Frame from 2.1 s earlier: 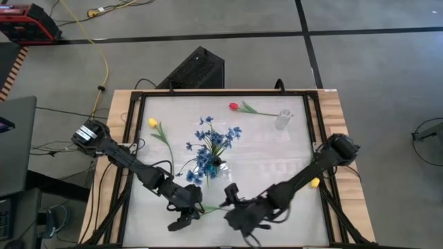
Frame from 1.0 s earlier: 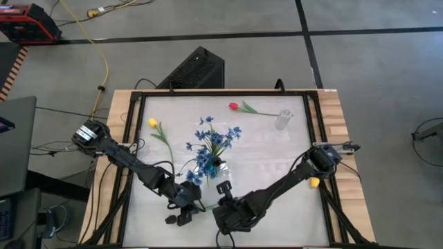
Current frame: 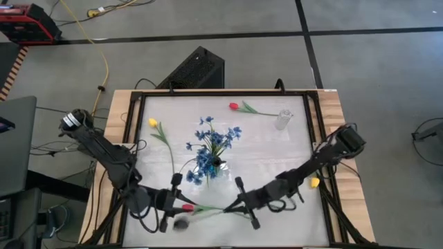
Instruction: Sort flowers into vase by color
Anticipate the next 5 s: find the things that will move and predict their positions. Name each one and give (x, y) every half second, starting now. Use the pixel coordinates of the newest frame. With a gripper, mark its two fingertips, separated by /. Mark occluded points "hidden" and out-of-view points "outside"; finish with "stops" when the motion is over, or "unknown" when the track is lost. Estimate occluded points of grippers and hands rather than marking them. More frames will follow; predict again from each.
black tulip: (207, 215) (202, 207) (201, 207) (202, 205) (199, 199) (200, 200) (209, 199) (237, 187) (248, 127) (218, 112) (212, 119)
robot's left gripper: (196, 205)/(195, 210) (209, 203)/(208, 210) (210, 203)/(209, 204) (211, 200)/(211, 200) (211, 198)/(211, 198) (210, 199)/(210, 199) (210, 197)/(209, 203) (199, 196)/(197, 203) (201, 204)/(198, 211) (189, 200)/(186, 207) (177, 191)/(174, 198)
robot's right gripper: (224, 212)/(223, 211) (213, 206)/(213, 205) (212, 204)/(212, 202) (210, 209)/(209, 200) (207, 206)/(205, 195) (206, 203)/(206, 198) (212, 209)/(211, 208) (235, 194)/(235, 193) (239, 122)/(240, 121) (211, 117)/(211, 117) (206, 127)/(206, 127)

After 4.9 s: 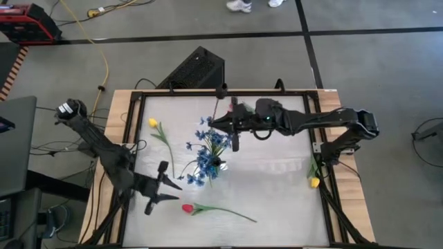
black tulip: (213, 118) (207, 127) (206, 134) (206, 140) (206, 143) (212, 146) (216, 145) stops
robot's left gripper: (182, 191)/(179, 198) (167, 180)/(164, 188) stops
robot's right gripper: (209, 123)/(209, 123) (204, 135)/(204, 134) (203, 144)/(203, 143) (203, 147)/(203, 146) (205, 151)/(205, 151) (208, 156)/(209, 151) (209, 149)/(210, 139) (210, 142)/(210, 137) (209, 145)/(209, 143) (210, 144)/(210, 138) (219, 145)/(221, 133)

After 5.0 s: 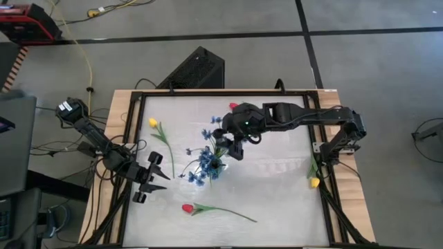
red tulip: (215, 210) (215, 210) (215, 210) (215, 210) (215, 210) (215, 210) (216, 209) (218, 208) (219, 207) (235, 191) (249, 154)
robot's left gripper: (169, 180)/(166, 188) (169, 180)/(167, 188) (178, 174)/(176, 182) (183, 171)/(182, 178) stops
robot's right gripper: (219, 145)/(221, 133) (225, 141)/(226, 129) (247, 126)/(251, 114) (280, 136)/(287, 127) (259, 177)/(264, 167) (236, 205)/(238, 193) (223, 214)/(225, 202) (225, 211)/(226, 206) (230, 206)/(230, 206) (246, 204)/(246, 203) (246, 150)/(247, 150)

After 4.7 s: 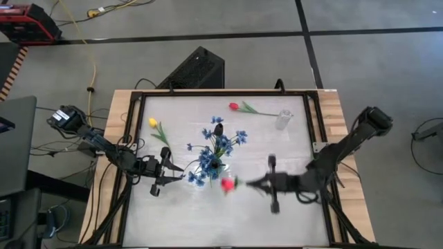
red tulip: (241, 185) (254, 134) (268, 96) (278, 83) (280, 79) (280, 82) (280, 90) (281, 99) (279, 104) stops
robot's right gripper: (247, 184)/(247, 183) (254, 131)/(254, 131) (275, 101)/(275, 101) (283, 89)/(283, 89) (285, 85)/(285, 85) (283, 90)/(283, 90) (282, 99)/(284, 98) (283, 103)/(285, 102) (281, 120)/(282, 119) (281, 153)/(282, 151) (297, 169)/(304, 165)

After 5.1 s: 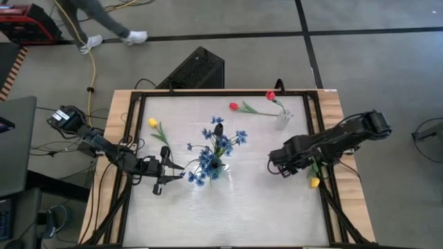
yellow tulip: (313, 160) (313, 160) (313, 160) (311, 158) (306, 157) (293, 157) (293, 156) (293, 156) (297, 153) (293, 140) (273, 144)
robot's right gripper: (298, 171)/(305, 167) (310, 173)/(317, 168) (314, 175)/(320, 171) (314, 172)/(319, 169) (305, 172)/(311, 170) (293, 175)/(298, 172) (293, 169)/(298, 167) (294, 172)/(299, 170) (302, 167)/(302, 167) (295, 149)/(296, 148) (267, 150)/(268, 149)

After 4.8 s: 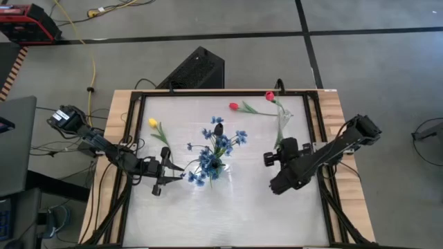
yellow tulip: (280, 129) (262, 166) (243, 204) (238, 217) (243, 213) (249, 210) (251, 209) (251, 209) (252, 208) (255, 205) (258, 203)
robot's right gripper: (280, 143)/(281, 143) (257, 164)/(257, 163) (247, 192)/(247, 191) (275, 197)/(275, 197) (273, 201)/(273, 196) (255, 214)/(246, 210) (240, 220)/(232, 217) (233, 222)/(231, 210) (246, 218)/(245, 208) (248, 214)/(248, 212) (254, 199)/(254, 199)

